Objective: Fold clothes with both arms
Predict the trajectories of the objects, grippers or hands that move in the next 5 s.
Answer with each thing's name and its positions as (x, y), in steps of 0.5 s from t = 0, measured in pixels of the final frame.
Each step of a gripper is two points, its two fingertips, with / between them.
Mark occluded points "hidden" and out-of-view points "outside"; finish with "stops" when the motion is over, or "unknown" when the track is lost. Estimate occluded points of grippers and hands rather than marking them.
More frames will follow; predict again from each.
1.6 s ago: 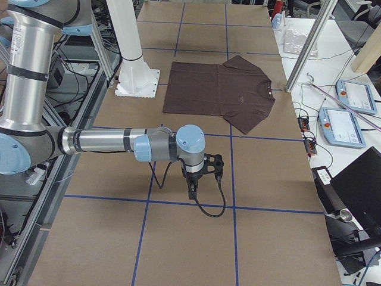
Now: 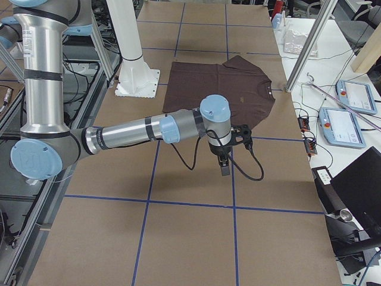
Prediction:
robot's left gripper: outside outside (241, 7)/(234, 12) (240, 11)/(233, 15) stops
robot's right gripper: (221, 154)/(225, 173) (236, 142)/(242, 161) (257, 108)/(260, 124) (260, 105)/(260, 116) (253, 118)/(253, 127) (246, 125)/(247, 133) (245, 127)/(245, 134) (246, 131)/(246, 131) (248, 124)/(248, 124) (248, 105)/(248, 105) (246, 100)/(246, 100)

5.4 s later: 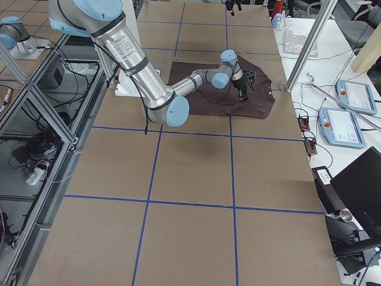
robot's left gripper: (239, 12)/(232, 16) (239, 12)/(232, 16) (238, 19)/(232, 24) (235, 38)/(234, 42) (241, 48)/(242, 51) (242, 53)/(242, 56) (241, 53)/(241, 56) (241, 53)/(241, 56) (238, 55)/(238, 58) stops
robot's right gripper: (247, 99)/(247, 99) (250, 92)/(249, 98) (257, 86)/(257, 98) (260, 101)/(264, 115) (258, 107)/(262, 122) stops

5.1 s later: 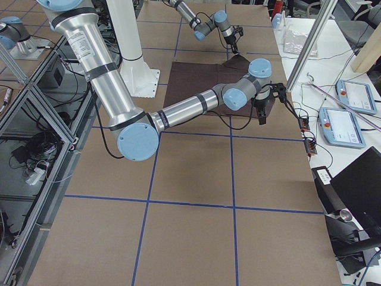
robot's left gripper: (238, 57)/(238, 57) (236, 64)/(236, 65) (237, 70)/(237, 70) (239, 71)/(239, 72) (238, 68)/(238, 71) (229, 58)/(227, 64) (211, 59)/(208, 64) (188, 58)/(186, 62) (175, 61)/(174, 63) stops
robot's right gripper: (258, 108)/(261, 123) (258, 108)/(261, 123) (258, 108)/(261, 123) (258, 108)/(261, 123) (256, 107)/(259, 122) (239, 102)/(241, 116) (203, 96)/(201, 109) (181, 99)/(177, 111) (178, 100)/(174, 112) stops

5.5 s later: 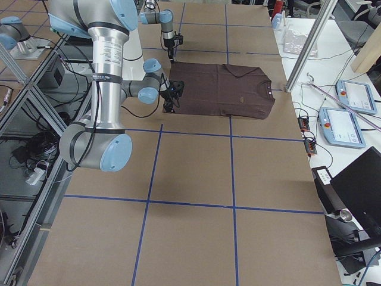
dark brown T-shirt: (219, 90) (219, 90) (219, 90) (219, 90) (219, 90) (218, 89) (214, 86) (211, 84) (207, 82) (203, 82) (210, 85)
robot's left gripper: (172, 64)/(172, 64) (172, 63)/(172, 64) (174, 64)/(174, 64) (176, 64)/(176, 64) (176, 63)/(176, 64) (176, 63)/(176, 63) (177, 63)/(177, 63) (175, 57)/(175, 57) (164, 33)/(164, 33) (175, 35)/(175, 35) (201, 38)/(201, 38)
robot's right gripper: (177, 100)/(174, 112) (176, 100)/(172, 112) (170, 99)/(164, 111) (166, 104)/(162, 111) (166, 106)/(161, 113) (165, 108)/(161, 113) (165, 110)/(165, 110) (167, 101)/(167, 101) (159, 76)/(159, 77) (171, 72)/(171, 72) (200, 76)/(200, 76)

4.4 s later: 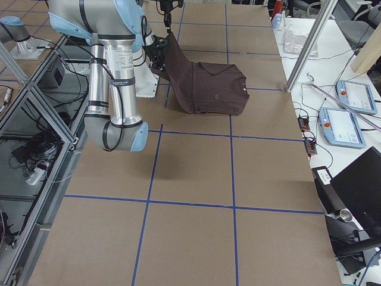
dark brown T-shirt: (201, 82) (208, 84) (214, 87) (218, 88) (220, 88) stops
robot's left gripper: (169, 34)/(169, 34) (195, 36)/(195, 36) (219, 47)/(219, 47) (232, 60)/(232, 60) (236, 59)/(236, 59) (236, 59)/(236, 59) (237, 56)/(236, 59) (224, 47)/(221, 53) (207, 56)/(206, 58) (200, 61)/(199, 63) (198, 63)/(198, 64)
robot's right gripper: (165, 72)/(165, 72) (191, 74)/(191, 74) (219, 85)/(219, 85) (234, 97)/(233, 97) (242, 107)/(242, 108) (242, 110)/(241, 110) (242, 107)/(241, 111) (243, 97)/(241, 108) stops

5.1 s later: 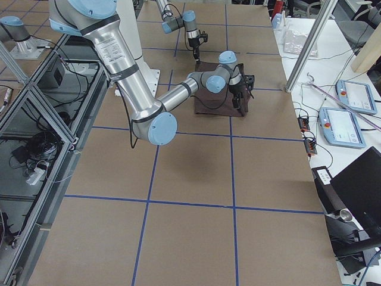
dark brown T-shirt: (221, 89) (225, 85) (229, 81) (234, 78) (238, 75) (240, 74) stops
robot's left gripper: (198, 63)/(198, 64) (198, 63)/(198, 63) (216, 55)/(216, 55) (242, 53)/(242, 53) (255, 50)/(255, 50) (253, 46)/(252, 51) (249, 44)/(246, 50) (246, 46)/(244, 52) stops
robot's right gripper: (242, 98)/(239, 110) (241, 99)/(239, 110) (241, 99)/(239, 110) (241, 99)/(238, 110) (240, 97)/(238, 108) (240, 89)/(237, 100) (242, 82)/(240, 89) (239, 83)/(237, 88) (238, 88)/(238, 91) (239, 91)/(238, 95) (238, 90)/(237, 94)

